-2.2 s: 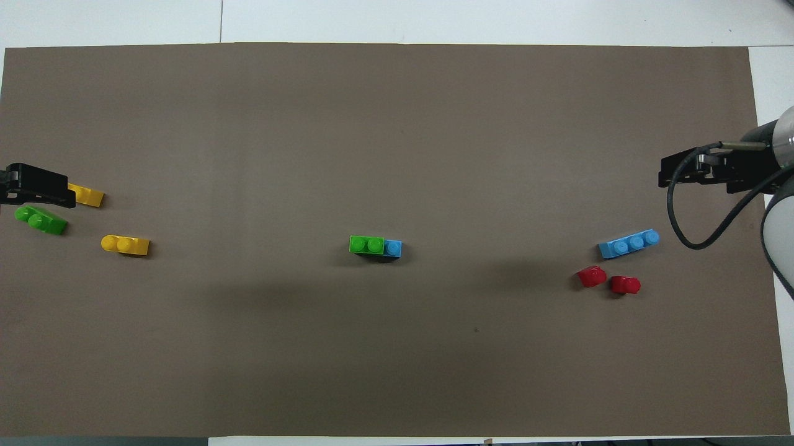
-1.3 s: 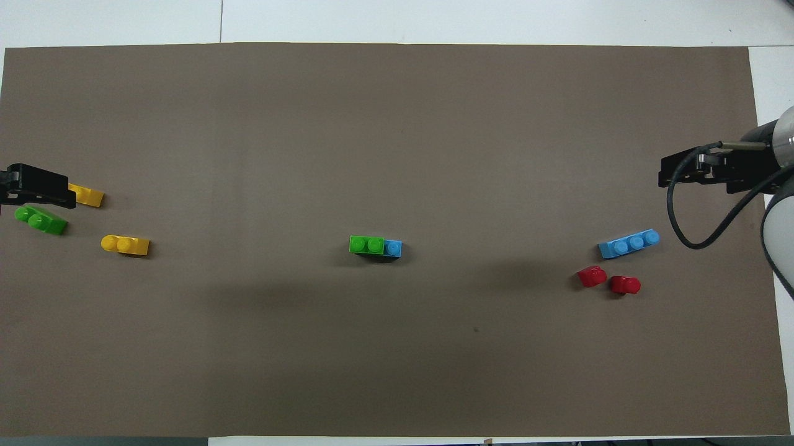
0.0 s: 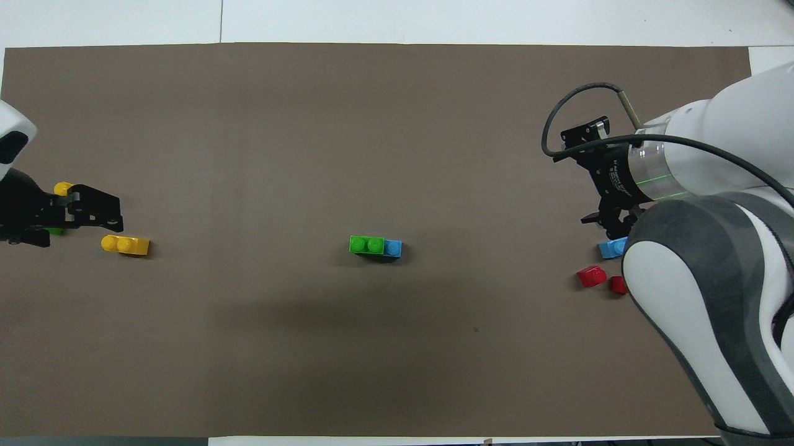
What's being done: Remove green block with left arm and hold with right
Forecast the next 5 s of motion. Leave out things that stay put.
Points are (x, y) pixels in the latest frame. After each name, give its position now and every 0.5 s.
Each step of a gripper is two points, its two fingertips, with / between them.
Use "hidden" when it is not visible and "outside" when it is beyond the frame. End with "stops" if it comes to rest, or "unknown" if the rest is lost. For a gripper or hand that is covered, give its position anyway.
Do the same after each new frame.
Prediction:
robot's left gripper: (113, 222)/(43, 236) (166, 232)/(103, 261) (244, 238)/(199, 287) (288, 234)/(266, 292) (326, 235)/(315, 291) (339, 222)/(337, 273) (343, 218)/(345, 266) (349, 220)/(353, 266) (351, 220)/(355, 265) (351, 220)/(355, 265) (359, 233)/(360, 256)
robot's right gripper: (586, 216)/(560, 160) (534, 219)/(522, 162) (492, 220)/(481, 169) (445, 223)/(437, 174) (421, 243)/(414, 196) (401, 254)/(396, 209) (401, 261)/(397, 216) (398, 267)/(393, 223) (396, 260)/(394, 232) (395, 253)/(394, 237) (395, 253)/(394, 237)

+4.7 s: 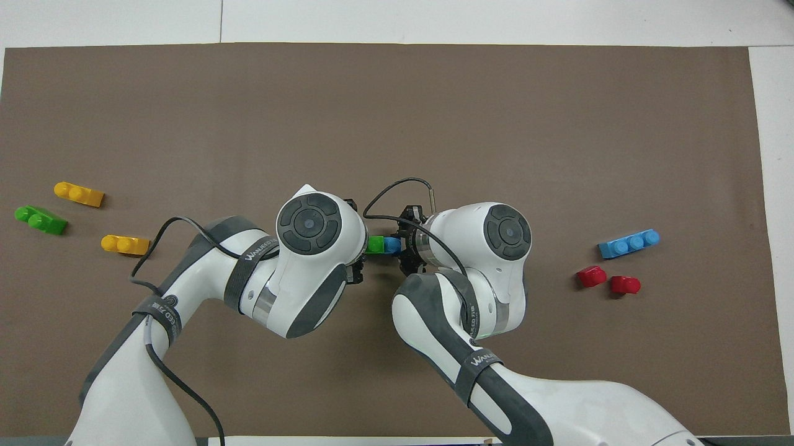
green brick: (367, 245) (366, 242) (355, 233) (312, 218) (231, 200) (169, 189) (159, 189) stops
long blue brick: (377, 247) (377, 245) (377, 243) (396, 220) (473, 195) (553, 194) (575, 201) stops
robot's left gripper: (353, 224)/(356, 262) (359, 235)/(360, 252) (356, 230)/(358, 247) (309, 209)/(311, 228) (216, 185)/(214, 204) (161, 175)/(156, 192) (149, 178)/(142, 192) (156, 176)/(148, 189) (161, 171)/(143, 193) (151, 159)/(115, 189) (134, 170)/(82, 187)
robot's right gripper: (395, 253)/(394, 237) (396, 253)/(395, 236) (395, 249)/(394, 233) (406, 231)/(405, 214) (486, 195)/(483, 178) (581, 197)/(577, 181) (593, 207)/(590, 191) (593, 209)/(589, 192) (616, 203)/(604, 166) (665, 191)/(640, 140) (733, 193)/(685, 151)

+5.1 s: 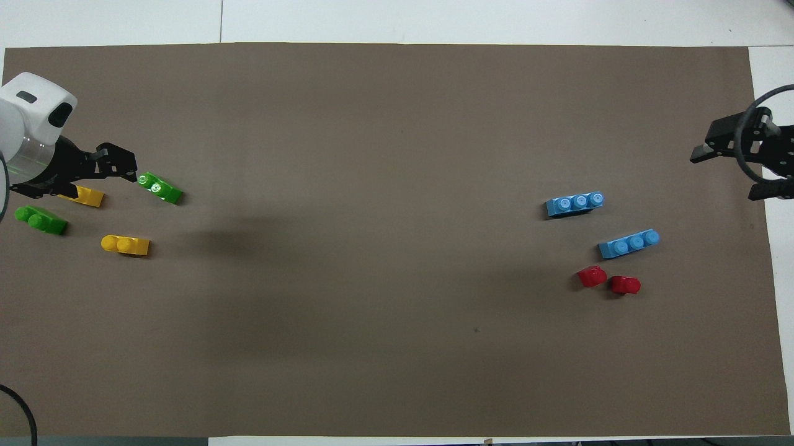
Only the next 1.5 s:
robot's left gripper: (128, 175)/(73, 190) (91, 213)/(24, 225) (84, 218)/(15, 227) (85, 218)/(16, 227)
robot's right gripper: (751, 191)/(696, 157) (790, 175)/(722, 166) (775, 177)/(706, 172) (772, 186)/(704, 181)

